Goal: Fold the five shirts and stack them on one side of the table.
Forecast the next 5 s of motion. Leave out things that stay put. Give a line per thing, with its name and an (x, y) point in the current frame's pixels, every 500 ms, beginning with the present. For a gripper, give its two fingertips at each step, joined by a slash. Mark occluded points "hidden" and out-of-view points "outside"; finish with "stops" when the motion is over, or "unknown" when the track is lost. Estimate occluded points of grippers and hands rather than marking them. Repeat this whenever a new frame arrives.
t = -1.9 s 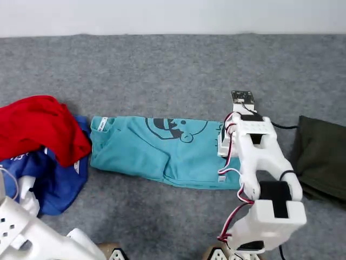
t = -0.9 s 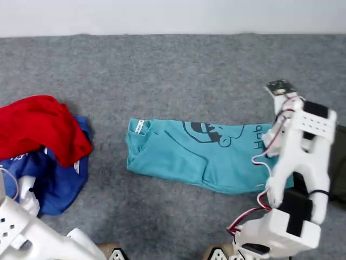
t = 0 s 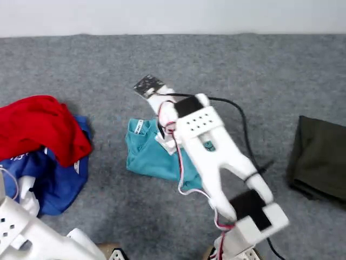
right gripper: (174, 142)/(178, 139) (152, 136)/(155, 132) (165, 129)/(174, 122) (155, 134)/(167, 126) (137, 143)/(150, 133) (142, 145)/(151, 136) (135, 138)/(145, 129) (154, 150)/(169, 139) (181, 172)/(200, 159) (185, 174)/(212, 162) (187, 176)/(212, 164)

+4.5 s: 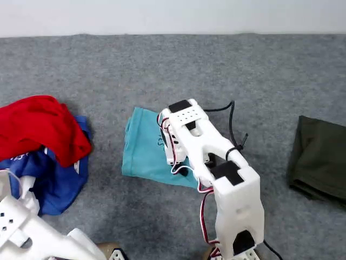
teal printed shirt: (167, 148) (168, 148) (192, 142) (206, 133) (203, 134) (203, 134) (203, 134) (202, 133) (205, 133) (273, 133) (304, 126)
right gripper: (185, 174)/(212, 162) (187, 176)/(212, 164) (228, 144)/(239, 136) (238, 123)/(244, 113) (230, 120)/(241, 111) (218, 127)/(239, 127) (209, 127)/(229, 136) (212, 134)/(221, 138) (221, 133)/(225, 134) (276, 122)/(281, 122) (305, 118)/(311, 119)

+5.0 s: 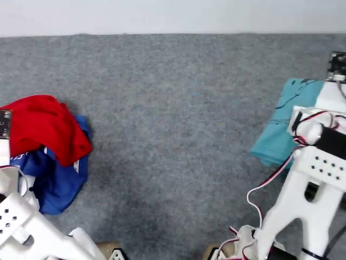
teal printed shirt: (304, 126) (315, 137) (321, 154) (324, 158) stops
red shirt: (41, 129) (41, 129) (41, 129) (41, 129) (41, 129) (41, 129) (41, 129) (42, 127) (62, 121) (139, 128) (146, 134)
left gripper: (8, 183)/(3, 183) (8, 183)/(3, 183) (8, 183)/(3, 183) (8, 183)/(3, 183) (12, 180)/(5, 179) (37, 164)/(19, 159) (65, 149)/(43, 141) (59, 134)/(52, 131) (95, 94)/(90, 93) (170, 88)/(163, 82) (137, 131)/(118, 116)
right gripper: (305, 118)/(311, 119) (321, 137)/(326, 139) (333, 155)/(340, 159) (331, 166)/(341, 174) (318, 173)/(332, 182) (312, 183)/(323, 189) (310, 185)/(320, 190) (309, 185)/(319, 191) (309, 185)/(319, 191) (309, 185)/(319, 191) (296, 185)/(306, 188)

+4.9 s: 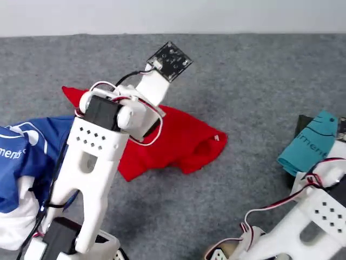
red shirt: (146, 134) (146, 134) (146, 134) (146, 134) (146, 134) (148, 131) (150, 127) (154, 132) (157, 142) (159, 142) (159, 140)
left gripper: (147, 129)/(128, 113) (97, 140)/(82, 128) (47, 151)/(36, 143) (6, 159)/(0, 155) (6, 159)/(0, 155) (6, 159)/(0, 155) (6, 159)/(0, 155) (35, 164)/(26, 159) (81, 173)/(69, 165) (102, 174)/(86, 162) (116, 174)/(97, 158)
right gripper: (309, 185)/(319, 191) (245, 182)/(254, 179) (181, 178)/(189, 168) (129, 177)/(136, 161) (125, 183)/(131, 171) (137, 167)/(142, 158) (148, 151)/(152, 145) (184, 149)/(187, 144) (235, 155)/(238, 151) (245, 157)/(248, 152) (245, 157)/(248, 152)

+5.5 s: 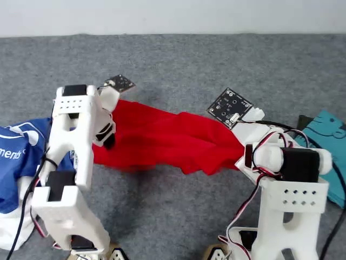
red shirt: (159, 138) (159, 139) (159, 139) (163, 138) (171, 137) (178, 134) (181, 126) (178, 144) (172, 160) (171, 160) (169, 160)
left gripper: (110, 147)/(100, 138) (124, 170)/(106, 152) (124, 173)/(111, 160) (120, 165)/(112, 156) (112, 141)/(106, 134) (104, 124)/(100, 119) (98, 137)/(93, 132) (102, 179)/(97, 172) (114, 204)/(106, 186) (117, 193)/(108, 175) (109, 184)/(102, 167)
right gripper: (245, 157)/(248, 152) (245, 158)/(248, 154) (245, 158)/(248, 154) (247, 151)/(251, 147) (254, 133)/(257, 129) (261, 113)/(265, 108) (273, 81)/(278, 75) (261, 93)/(266, 88) (247, 109)/(251, 105) stops

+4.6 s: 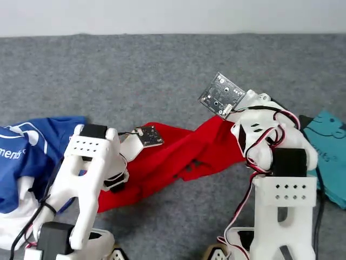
red shirt: (170, 160) (169, 160) (169, 160) (169, 160) (170, 160) (170, 160) (170, 155) (169, 136) (164, 120) (160, 130) (159, 171)
left gripper: (118, 191)/(108, 172) (107, 182)/(100, 165) (109, 183)/(99, 166) (103, 170)/(90, 155) (113, 171)/(100, 156) (112, 171)/(101, 159) (103, 158)/(99, 153) (89, 122)/(84, 116) (59, 93)/(54, 87) (4, 87)/(0, 87) (4, 118)/(0, 118)
right gripper: (247, 109)/(251, 105) (247, 109)/(251, 105) (247, 109)/(251, 105) (247, 109)/(251, 105) (245, 108)/(249, 104) (245, 108)/(249, 104) (247, 105)/(252, 100) (258, 86)/(263, 81) (277, 75)/(282, 70) (318, 88)/(325, 82) (336, 121)/(344, 114)

